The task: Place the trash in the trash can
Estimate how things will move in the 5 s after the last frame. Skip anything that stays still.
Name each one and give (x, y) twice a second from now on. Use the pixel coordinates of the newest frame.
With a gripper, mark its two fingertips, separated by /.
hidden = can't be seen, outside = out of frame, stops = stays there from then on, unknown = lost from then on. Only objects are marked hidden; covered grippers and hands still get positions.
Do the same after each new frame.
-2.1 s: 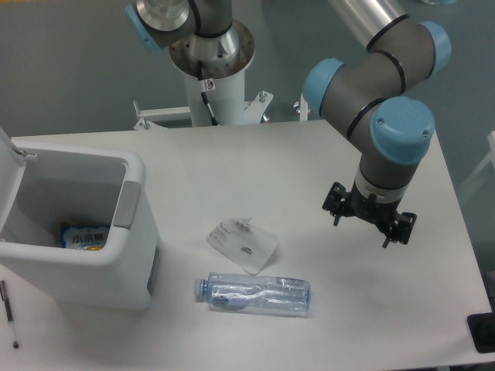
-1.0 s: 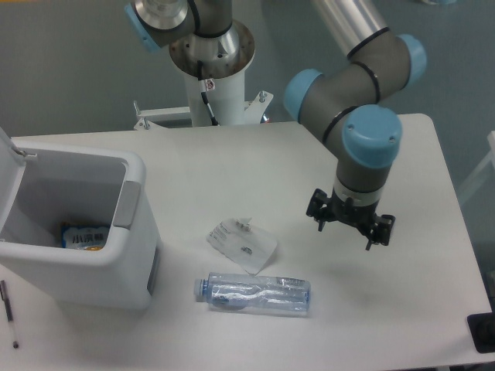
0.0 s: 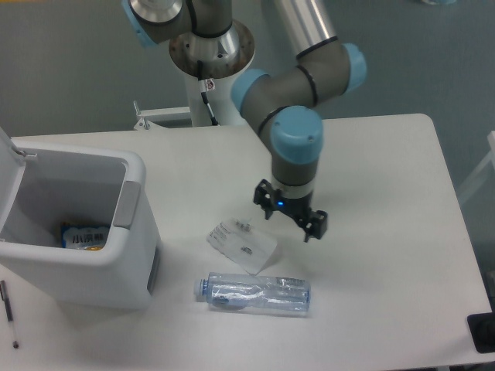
white plastic wrapper: (243, 244) (243, 244) (250, 242) (259, 237) (259, 233) (261, 235) (243, 247) (219, 252) (164, 233) (89, 210) (68, 212)
gripper: (309, 238)/(272, 217) (264, 235)/(233, 210) (251, 241)/(226, 222) (241, 236)/(237, 233) (239, 235)/(239, 235) (247, 236)/(247, 236) (240, 247)/(240, 247) (219, 243)/(219, 243) (163, 217)/(163, 217) (62, 184)/(62, 184) (58, 185)/(23, 170)

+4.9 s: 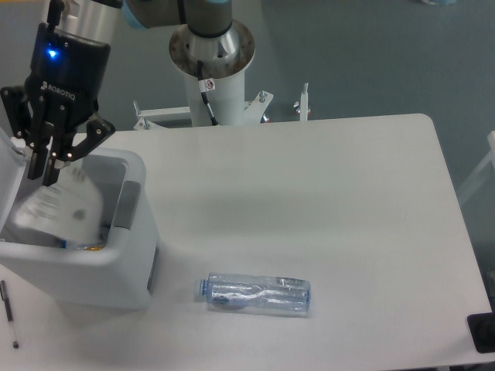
white plastic wrapper: (62, 207) (87, 231) stops
gripper: (48, 182)/(31, 175) (80, 198)/(16, 171) (213, 241)/(148, 225) (260, 282)/(203, 263) (268, 294)/(215, 275) (269, 297)/(225, 271) (255, 295)/(221, 264) (236, 299)/(211, 264) (233, 299)/(213, 263) (229, 306)/(209, 270) (230, 307)/(210, 272)

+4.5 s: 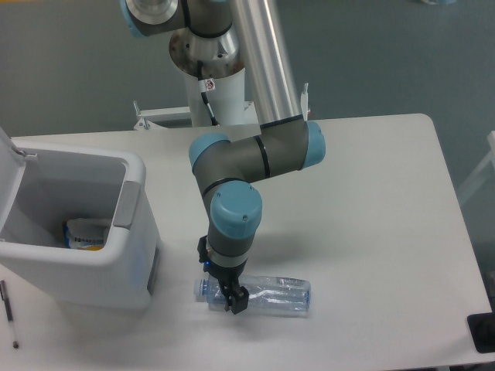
clear plastic bottle: (254, 294) (254, 289) (254, 284) (254, 279) (261, 280) (268, 281) (254, 288) (234, 287) (207, 264) (145, 232) (82, 210)
gripper: (229, 306)/(209, 270) (230, 307)/(210, 272) (229, 314)/(210, 283) (227, 311)/(211, 288) (228, 312)/(213, 293) (245, 323)/(226, 306) (242, 333)/(217, 320) (229, 320)/(197, 303) (208, 305)/(173, 280) (138, 259)/(103, 224) (24, 234)/outside

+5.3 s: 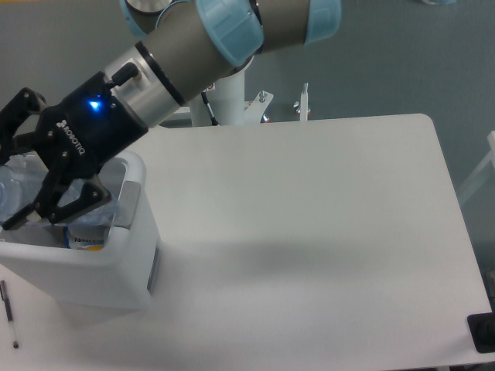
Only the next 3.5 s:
clear plastic bottle: (46, 199) (45, 207) (48, 216) (80, 221) (105, 225) stops
gripper: outside outside (3, 241)/outside (24, 254)/outside (92, 267)/(52, 214) (262, 276)/(211, 236) (371, 269)/(316, 252) (408, 252)/(354, 241)

